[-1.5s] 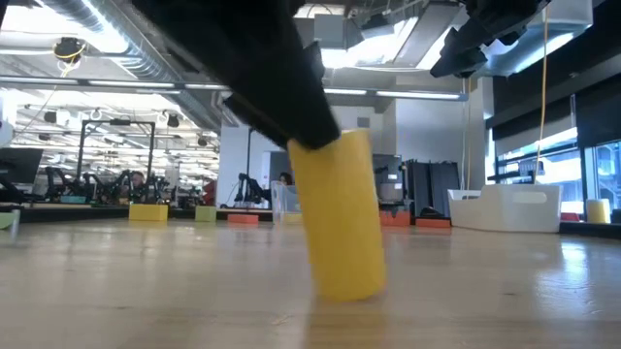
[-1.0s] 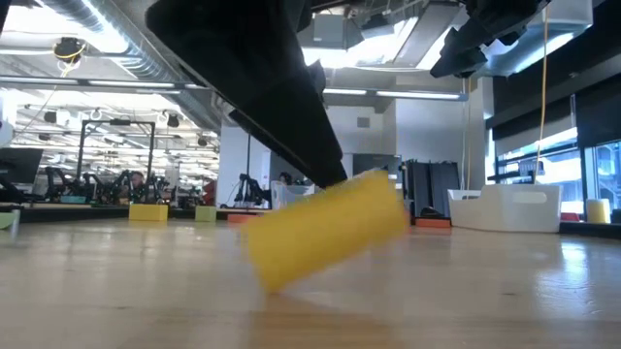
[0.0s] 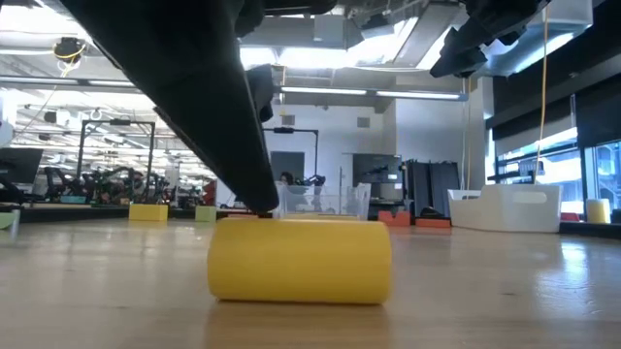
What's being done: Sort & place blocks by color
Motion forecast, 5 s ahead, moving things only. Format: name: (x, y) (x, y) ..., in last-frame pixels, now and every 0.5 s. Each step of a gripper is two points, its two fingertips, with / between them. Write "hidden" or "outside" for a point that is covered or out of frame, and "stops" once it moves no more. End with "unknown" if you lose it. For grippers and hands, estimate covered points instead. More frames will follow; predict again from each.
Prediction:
yellow cylinder block: (300, 261) (299, 262) (299, 264) (300, 257) (299, 263) (286, 264) (274, 265) (261, 267) (261, 264) (263, 255) (265, 253)
robot's left gripper: (270, 205)/(256, 178) (293, 69)/(289, 32) (274, 150)/(270, 131) (281, 191)/(276, 176) (322, 189)/(326, 165) (344, 217)/(348, 207) (299, 224)/(294, 220) (291, 226)/(281, 217) (278, 244)/(264, 235) (300, 258)/(296, 252) (305, 256)/(304, 248)

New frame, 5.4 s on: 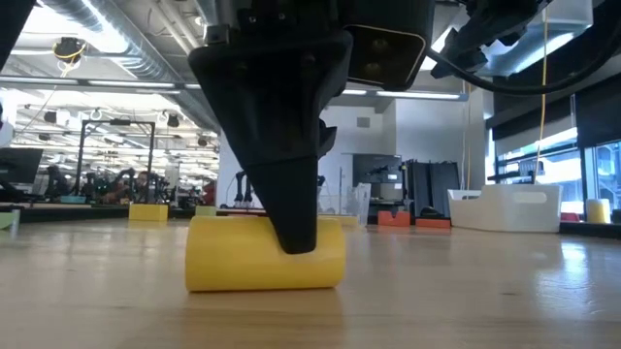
yellow cylinder block: (265, 253) (262, 254) (267, 253) (272, 247) (283, 216) (314, 145) (320, 139) (308, 176) (319, 205) (326, 215) (326, 215)
robot's left gripper: (305, 256)/(304, 248) (301, 255)/(299, 244) (309, 253)/(310, 246) (301, 291)/(302, 301) (302, 254)/(302, 260) (335, 152)/(341, 151) (334, 138)/(339, 137) (318, 181)/(324, 180) (319, 187)/(327, 186) (338, 155)/(344, 150) (320, 94)/(323, 87)
robot's right gripper: (451, 52)/(434, 75) (451, 52)/(434, 75) (452, 52)/(434, 75) (451, 51)/(433, 74) (450, 50)/(433, 73) (431, 78)/(424, 85) (448, 78)/(440, 86) (447, 77)/(440, 86) (445, 71)/(437, 82) (441, 72)/(432, 82) (619, 49)/(577, 92)

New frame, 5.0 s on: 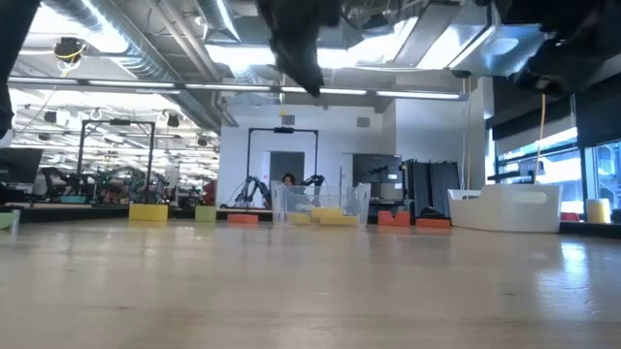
robot's left gripper: (320, 94)/(323, 87) (293, 29)/(294, 13) (271, 5)/outside outside outside outside outside outside outside outside outside
robot's right gripper: (619, 49)/(577, 92) outside outside outside outside outside outside (564, 123)/(538, 136) outside/(351, 16) outside outside

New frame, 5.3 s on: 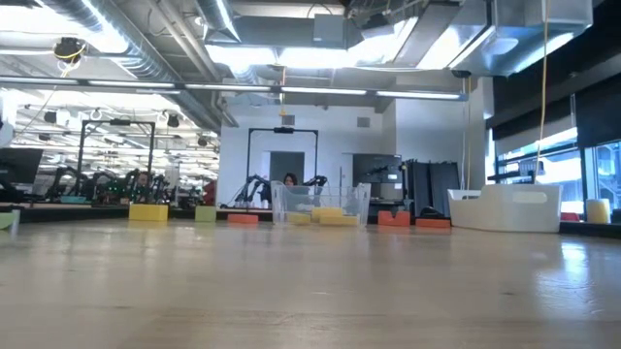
yellow rectangular block: hidden hidden hidden (312, 4) (246, 9) (102, 6) (135, 40) (217, 83) (258, 129) (298, 174) (287, 201)
robot's left gripper: outside outside outside outside outside outside (92, 27)/(90, 26) (215, 69)/(216, 71) (285, 111)/(286, 111) (296, 165)/(298, 164) (294, 169)/(300, 168)
robot's right gripper: outside outside outside outside outside outside/(352, 5) (361, 15)/(349, 25) (380, 55)/(382, 53) (404, 48)/(407, 47) stops

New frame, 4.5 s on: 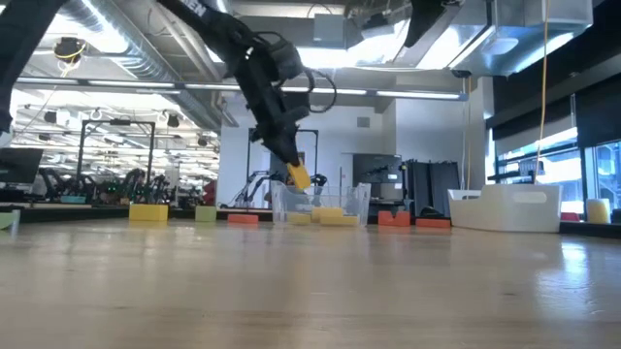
yellow rectangular block: (298, 174) (287, 201) (284, 207) stops
red arch block: (394, 218) (394, 218) (394, 218) (394, 218) (393, 218) (391, 218) (390, 218) (398, 198) (378, 153) (378, 130) (373, 117)
robot's left gripper: (296, 165)/(298, 164) (294, 169)/(300, 168) (291, 107)/(295, 103) (286, 55)/(289, 47) (281, 54)/(284, 45) (280, 54)/(283, 46) (280, 54)/(283, 46) (276, 57)/(276, 50) (281, 51)/(273, 50) (319, 76)/(304, 80) (347, 75)/(331, 84)
robot's right gripper: (407, 49)/(410, 47) (406, 49)/(408, 50) (395, 110)/(398, 112) (387, 165)/(398, 166) (387, 208)/(396, 206) (387, 225)/(396, 225) (390, 224)/(396, 224) (398, 203)/(403, 203) (384, 158)/(383, 163) (385, 137)/(378, 145) (387, 116)/(374, 127)

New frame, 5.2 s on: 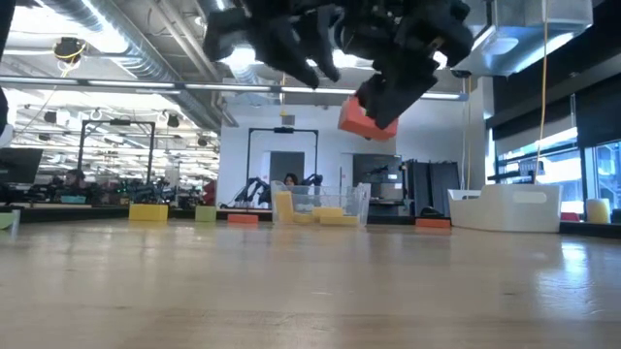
red arch block: (369, 118) (367, 170) (359, 226) (360, 228) (360, 228) (360, 228) (360, 228) (360, 228) (361, 226) (362, 222) (363, 219)
robot's left gripper: (339, 77)/(324, 84) (243, 95)/(229, 94) (237, 70)/(226, 70) (235, 68)/(225, 68) (235, 69)/(225, 68) (284, 79)/(275, 80) (324, 105)/(310, 114) (340, 174)/(322, 184) (349, 205)/(330, 216) (351, 225)/(332, 237) (347, 226)/(339, 231)
robot's right gripper: (379, 128)/(369, 135) (374, 178)/(367, 181) (369, 241)/(362, 240) (371, 241)/(358, 240) (369, 152)/(356, 160) (403, 45)/(392, 61) (441, 15)/(425, 35) (450, 4)/(433, 25) stops

